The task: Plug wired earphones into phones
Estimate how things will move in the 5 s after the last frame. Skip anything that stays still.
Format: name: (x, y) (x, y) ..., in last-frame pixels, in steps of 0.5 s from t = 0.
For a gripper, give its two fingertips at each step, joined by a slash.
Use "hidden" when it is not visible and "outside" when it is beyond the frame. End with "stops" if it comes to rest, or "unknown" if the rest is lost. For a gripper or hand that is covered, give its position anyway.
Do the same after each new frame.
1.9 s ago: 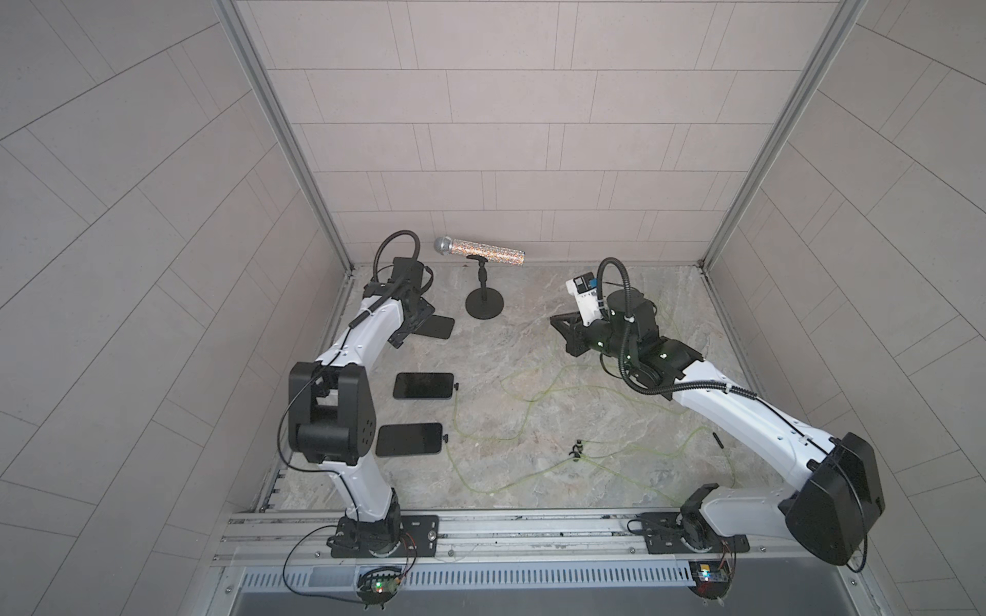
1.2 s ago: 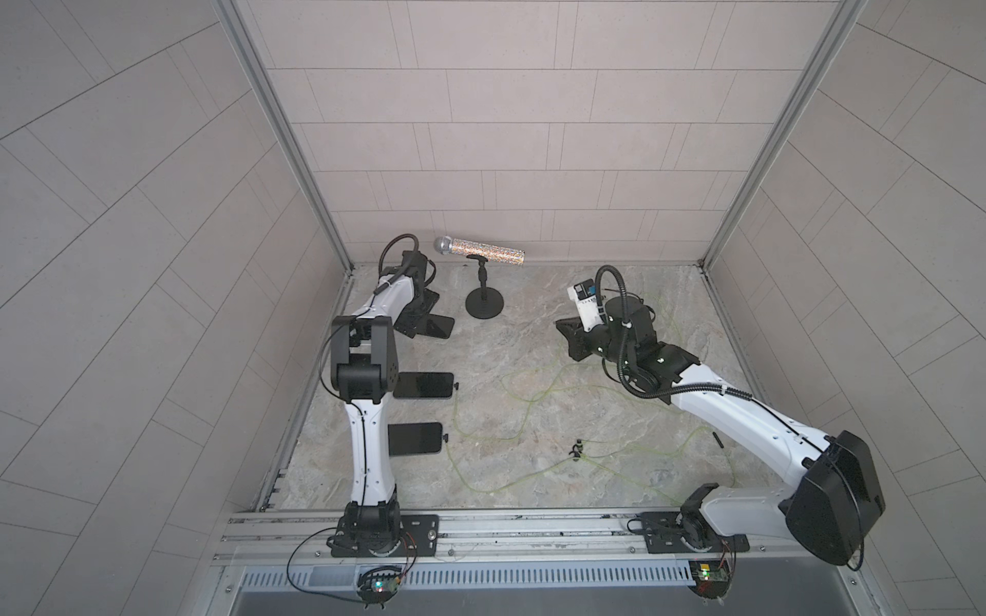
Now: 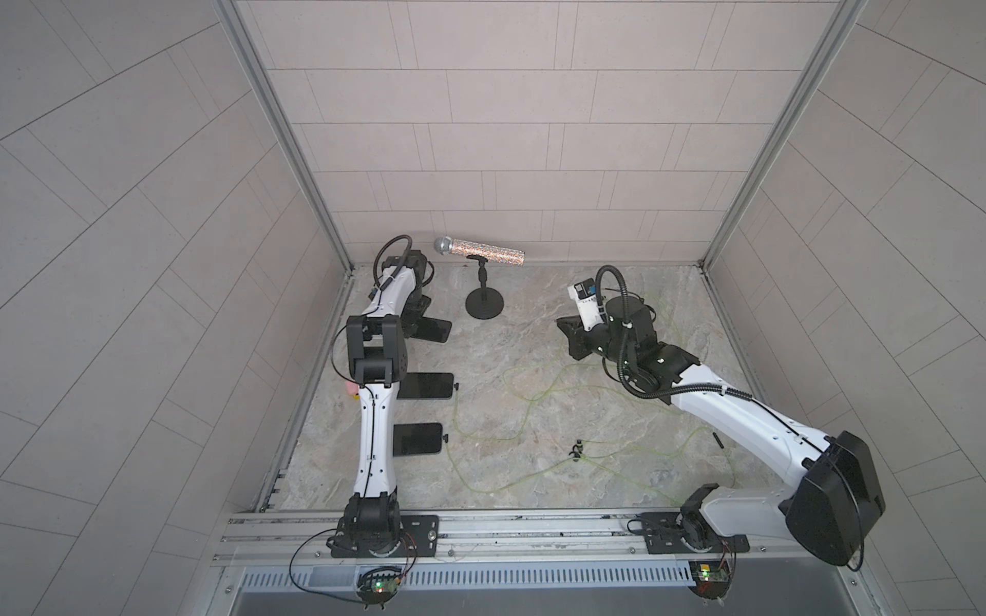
black smartphone: (424, 328) (419, 338) (416, 348) (416, 349) (417, 350) (425, 350) stops
green wired earphones: (569, 368) (569, 368) (569, 368) (568, 369) (565, 371) (557, 375) (550, 379) stops
left gripper: (408, 336)/(430, 300) (404, 347)/(426, 308) (399, 357)/(421, 316) (400, 358)/(422, 317) (402, 359)/(425, 319) (410, 360)/(430, 320) (414, 360)/(433, 320) (413, 362)/(433, 320) (420, 365)/(440, 323) (431, 366)/(450, 326) (432, 362)/(449, 322)
right gripper: (556, 320)/(558, 323) (556, 320)/(558, 323) (555, 321)/(556, 324) (552, 322)/(554, 326) (543, 328)/(544, 331) (505, 349)/(506, 352) (481, 358)/(483, 361) stops

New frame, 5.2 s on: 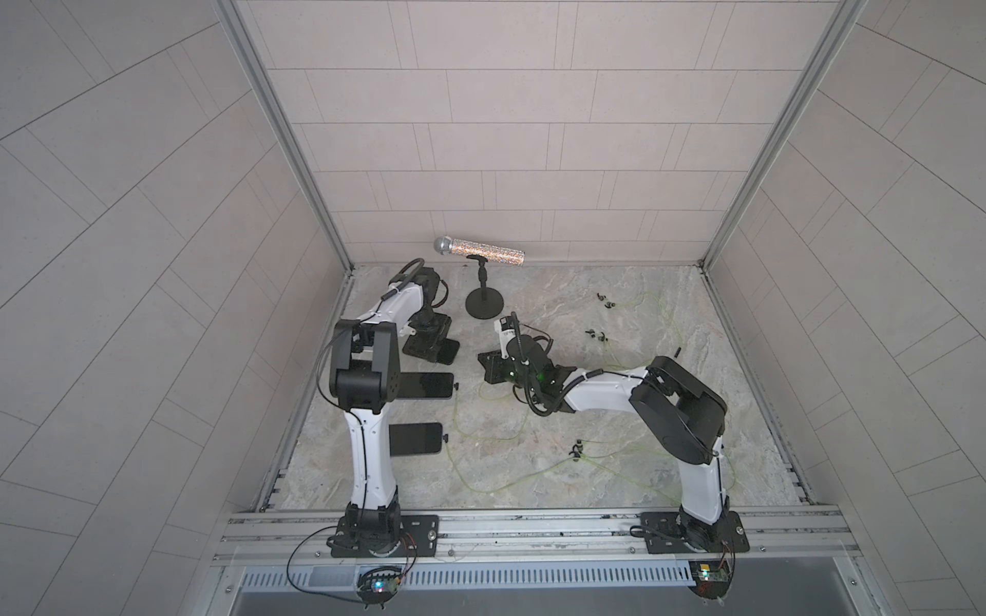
black smartphone: (431, 348) (430, 339) (428, 333) (425, 333) stops
left gripper: (433, 360)/(448, 320) (430, 351)/(444, 313) (425, 349)/(438, 309) stops
right gripper: (476, 354)/(478, 357) (470, 351)/(471, 354) (460, 341)/(462, 344) (454, 336)/(456, 339) stops

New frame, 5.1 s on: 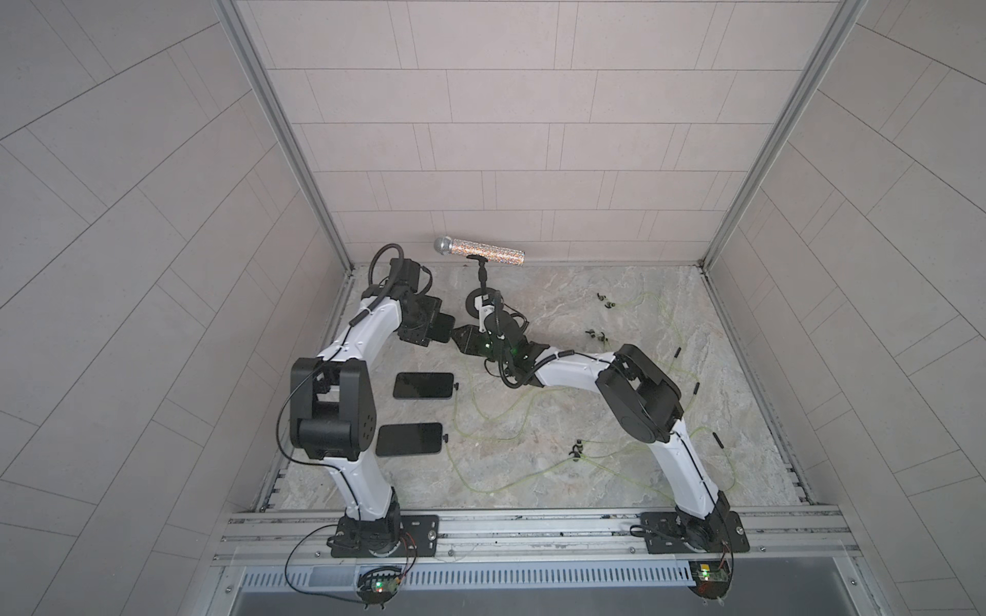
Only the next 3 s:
left gripper: (424, 343)/(439, 303) (422, 347)/(435, 307) (427, 357)/(437, 318) (420, 351)/(436, 312) (388, 333)/(426, 288) (377, 358)/(417, 328) (370, 390)/(407, 377)
right gripper: (451, 330)/(453, 334) (478, 328)/(481, 335) (540, 342)/(547, 361) (602, 361)/(610, 397) (624, 347)/(626, 386) (637, 348)/(635, 381) (649, 351)/(642, 377)

